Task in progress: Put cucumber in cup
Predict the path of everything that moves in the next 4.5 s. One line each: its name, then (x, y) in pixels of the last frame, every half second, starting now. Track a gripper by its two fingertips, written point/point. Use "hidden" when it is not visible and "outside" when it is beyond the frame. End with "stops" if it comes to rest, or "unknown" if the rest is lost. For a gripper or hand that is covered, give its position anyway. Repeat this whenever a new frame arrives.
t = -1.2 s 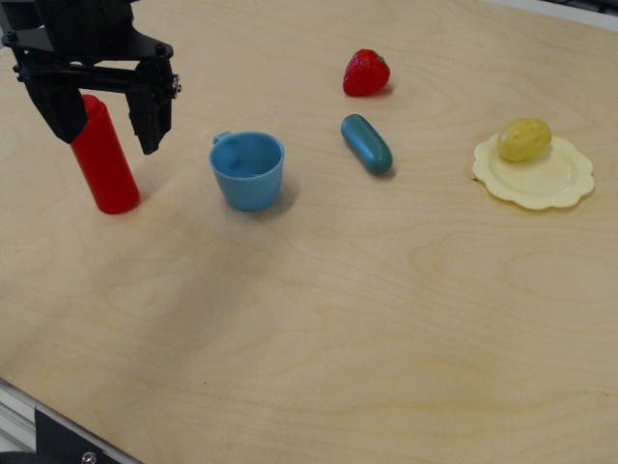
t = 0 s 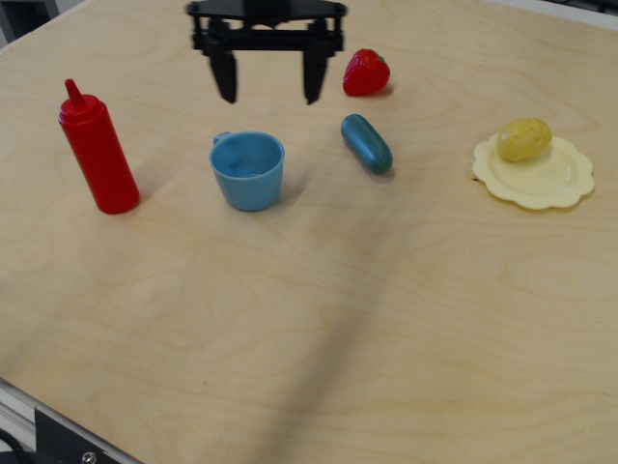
teal green toy cucumber: (367, 144) (367, 144) (367, 144) (371, 144) (378, 144) (325, 116) (238, 109) (239, 118) (242, 138) (244, 153)
black robot gripper: (232, 102)/(310, 103) (298, 116)/(367, 113) (326, 136)/(390, 131) (347, 146)/(401, 142) (360, 155)/(396, 154) (307, 125)/(345, 127) (221, 119)/(259, 121) (222, 127)/(260, 128) (212, 132)/(267, 134) (192, 121)/(265, 124)

